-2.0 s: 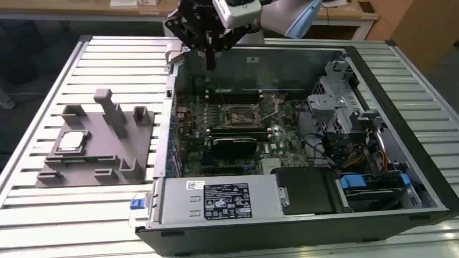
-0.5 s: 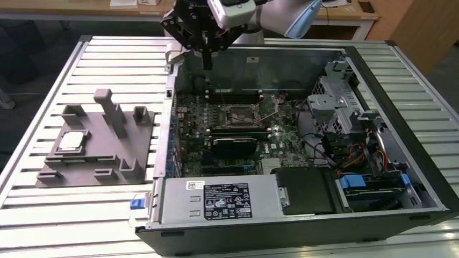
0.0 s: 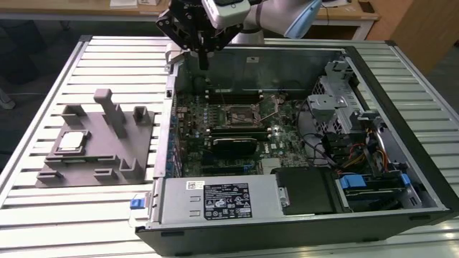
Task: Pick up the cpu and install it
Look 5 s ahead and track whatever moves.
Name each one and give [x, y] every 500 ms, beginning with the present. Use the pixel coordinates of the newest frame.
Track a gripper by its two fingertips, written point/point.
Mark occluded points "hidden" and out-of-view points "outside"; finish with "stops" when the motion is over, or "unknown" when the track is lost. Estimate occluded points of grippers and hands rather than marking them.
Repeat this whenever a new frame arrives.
gripper: [206, 74]/[205, 74] [202, 74]/[201, 74] [199, 74]/[198, 74] [197, 74]/[197, 74] [195, 74]/[195, 74] [192, 74]/[192, 74] [190, 74]/[190, 74] [188, 74]/[188, 74] [186, 75]/[186, 74] [184, 75]/[183, 75] [179, 75]/[179, 75]

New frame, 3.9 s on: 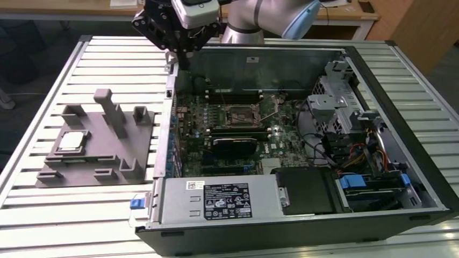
gripper: [187, 74]/[187, 74] [184, 75]/[184, 75] [180, 75]/[180, 75] [175, 75]/[175, 75] [171, 75]/[170, 75] [166, 75]/[166, 75] [162, 75]/[161, 75] [158, 75]/[157, 75] [154, 75]/[154, 75] [151, 75]/[151, 75] [148, 76]/[148, 76]

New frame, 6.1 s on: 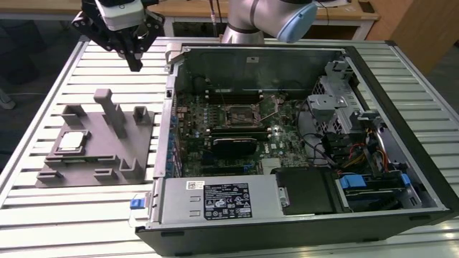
gripper: [141, 76]/[141, 76] [138, 76]/[137, 76] [134, 76]/[134, 76] [131, 77]/[130, 77] [127, 77]/[126, 77] [121, 78]/[121, 78] [114, 79]/[114, 79] [107, 80]/[106, 80] [100, 80]/[99, 80] [93, 81]/[93, 81] [89, 82]/[88, 82]

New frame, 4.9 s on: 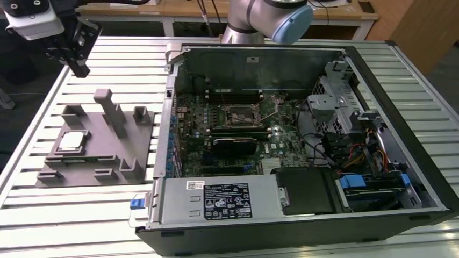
gripper: [89, 82]/[89, 82] [87, 84]/[86, 84] [84, 87]/[84, 87] [81, 90]/[80, 90] [78, 93]/[77, 93] [76, 96]/[75, 96] [75, 99]/[75, 99] [76, 102]/[75, 102] [75, 105]/[74, 105] stops

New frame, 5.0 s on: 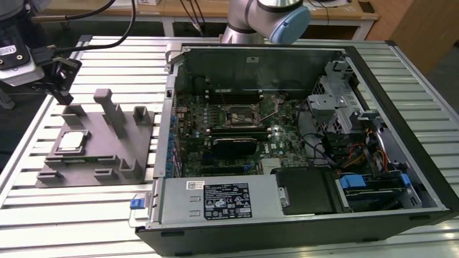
gripper: [73, 107]/[73, 107] [73, 107]/[73, 107] [73, 107]/[72, 107] [73, 107]/[72, 107] [72, 108]/[72, 108] [72, 110]/[71, 110] [71, 111]/[71, 111] [70, 112]/[70, 112] stops

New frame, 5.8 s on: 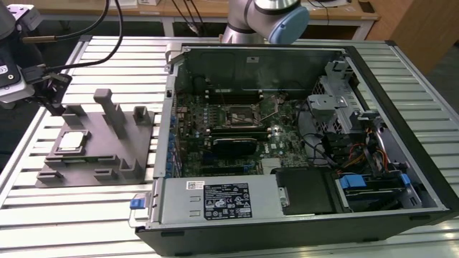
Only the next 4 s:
gripper: [65, 118]/[65, 118] [65, 120]/[64, 120] [64, 122]/[64, 122] [64, 124]/[64, 124] [64, 126]/[64, 126] [65, 128]/[65, 128] [66, 130]/[66, 130] [68, 132]/[67, 132] [69, 134]/[69, 134]

